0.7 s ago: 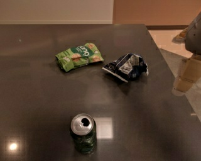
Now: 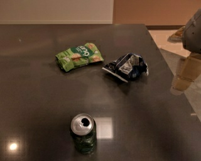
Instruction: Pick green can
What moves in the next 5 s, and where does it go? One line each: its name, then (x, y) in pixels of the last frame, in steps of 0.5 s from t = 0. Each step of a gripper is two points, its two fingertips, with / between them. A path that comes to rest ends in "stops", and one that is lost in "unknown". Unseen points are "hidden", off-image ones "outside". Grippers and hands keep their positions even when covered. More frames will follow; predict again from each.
green soda can: (84, 134) (84, 134) (84, 134) (84, 134) (84, 134) (84, 134) (84, 134) (84, 134) (84, 134) (83, 133) (85, 128)
robot gripper: (168, 40)/(175, 93) (151, 47)/(164, 103) (133, 54)/(154, 113) (117, 65)/(142, 132) (102, 75)/(125, 152) (89, 88)/(111, 159) (79, 98)/(99, 160) (77, 100)/(95, 160) (76, 103)/(90, 160) (75, 112)/(84, 155) (76, 113)/(82, 142)

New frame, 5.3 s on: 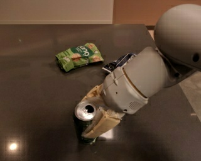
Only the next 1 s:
green soda can: (86, 123) (93, 103) (101, 78)
robot gripper: (78, 107)/(83, 135) (84, 85)/(90, 114) (93, 57)/(99, 88)

